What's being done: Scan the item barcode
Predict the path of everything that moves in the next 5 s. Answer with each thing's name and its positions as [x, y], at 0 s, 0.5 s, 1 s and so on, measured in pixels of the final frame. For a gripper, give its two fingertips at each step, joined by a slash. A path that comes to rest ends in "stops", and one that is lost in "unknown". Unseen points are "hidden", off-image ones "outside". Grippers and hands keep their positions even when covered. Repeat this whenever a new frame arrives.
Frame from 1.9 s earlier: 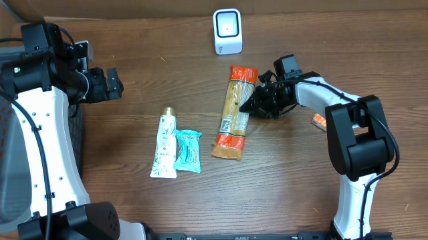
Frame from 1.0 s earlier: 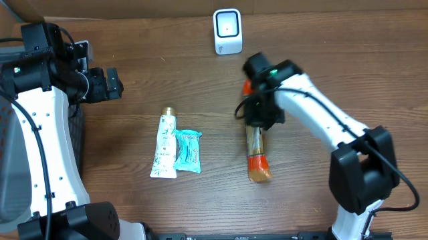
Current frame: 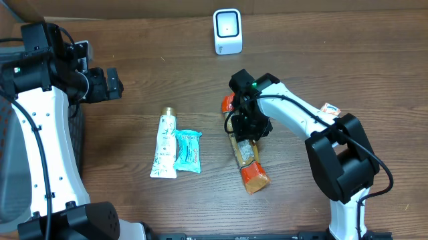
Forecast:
spaghetti pack with orange ends: [244, 144] [243, 144] [246, 142] [249, 143] [250, 151] [246, 152] [248, 129] [251, 102] [251, 83] [247, 78] [245, 75]
right gripper: [237, 139]/[255, 139] [240, 139]/[253, 138] [244, 137]/[256, 136] [245, 137]/[260, 138] [247, 147]/[261, 148] [246, 149]/[258, 149] [250, 127]/[258, 129] [254, 101]/[259, 106] [253, 84]/[258, 89] [246, 82]/[253, 87] [237, 58]/[245, 61]

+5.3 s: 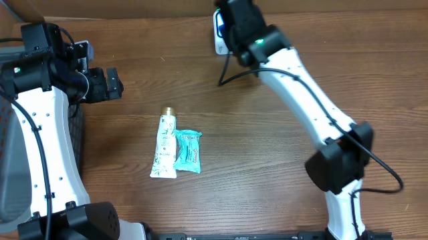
spaghetti pack with orange ends: hidden [219, 7] [217, 3] [215, 5] [213, 7] [213, 12] [247, 25] [345, 39] [334, 75] [329, 85] [329, 91]
right gripper: [229, 23]/[237, 23] [215, 8]/[220, 12] [212, 4]/[216, 10] [211, 6]/[215, 12] [211, 8]/[214, 15] [212, 12]/[215, 19] [241, 22]/[243, 30] [342, 39]/[348, 45] [329, 76]/[335, 81] [325, 85]/[331, 92] [325, 81]/[333, 88]

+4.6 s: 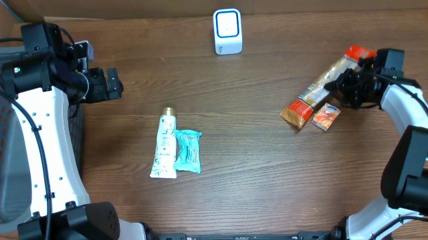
spaghetti pack with orange ends: [328, 87] [329, 92] [331, 98] stops
teal packet: [188, 151] [188, 151] [188, 151] [188, 151] [188, 151] [188, 151] [198, 150] [208, 148] [217, 147] [223, 141] [223, 140]
small orange packet: [326, 117] [330, 121] [335, 125] stops
right gripper: [324, 87]/[331, 94] [325, 79]/[333, 86] [327, 72]/[335, 78] [267, 79]/[276, 85] [206, 123]/[217, 126] [187, 145]/[198, 149] [197, 144]/[206, 147] [206, 142]/[215, 145] [215, 140]/[223, 143] [218, 133]/[230, 138] [209, 128]/[222, 136]

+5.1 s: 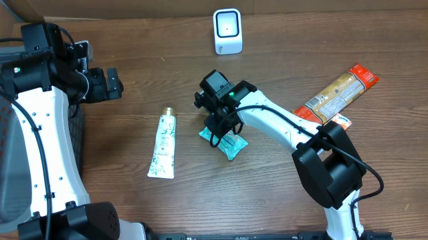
teal packet: [223, 140] [223, 140] [223, 140] [221, 143] [218, 147] [213, 150] [216, 144] [221, 141] stops
right gripper: [207, 127]/[219, 136] [205, 135]/[216, 143] [203, 143]/[213, 150] [201, 146]/[211, 152] [199, 145]/[210, 149] [199, 143]/[208, 146] [209, 132]/[218, 134] [233, 110]/[245, 111] [217, 124]/[231, 127] [210, 130]/[226, 132] [210, 126]/[225, 128]

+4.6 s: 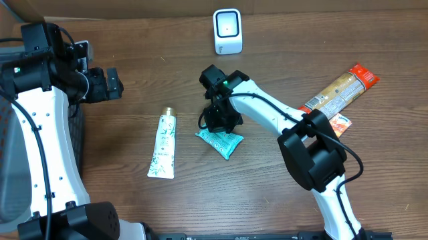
teal packet: [219, 139] [220, 138] [220, 136] [221, 135] [218, 134] [212, 131] [213, 132] [213, 133] [217, 129] [225, 120] [224, 115]
right gripper: [210, 130]/[226, 132] [210, 125]/[225, 127] [210, 120]/[224, 123] [209, 117]/[223, 120] [207, 121]/[222, 124] [199, 122]/[217, 122] [192, 121]/[203, 120] [193, 141]/[210, 139] [200, 144]/[218, 141] [223, 137]/[238, 134] [211, 112]/[223, 111]

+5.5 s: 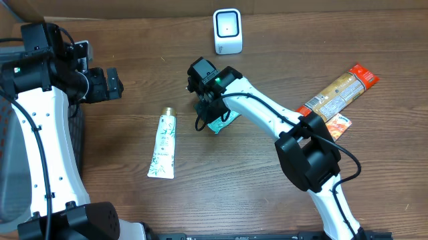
right gripper: [201, 119]/[211, 122] [195, 123]/[207, 128] [190, 127]/[202, 135] [210, 106]/[220, 112] [231, 85]/[240, 90] [230, 96]/[243, 99] [229, 107]/[247, 108] [239, 94]/[253, 94] [246, 89]/[256, 90] [241, 102]/[251, 104] [234, 111]/[244, 111]

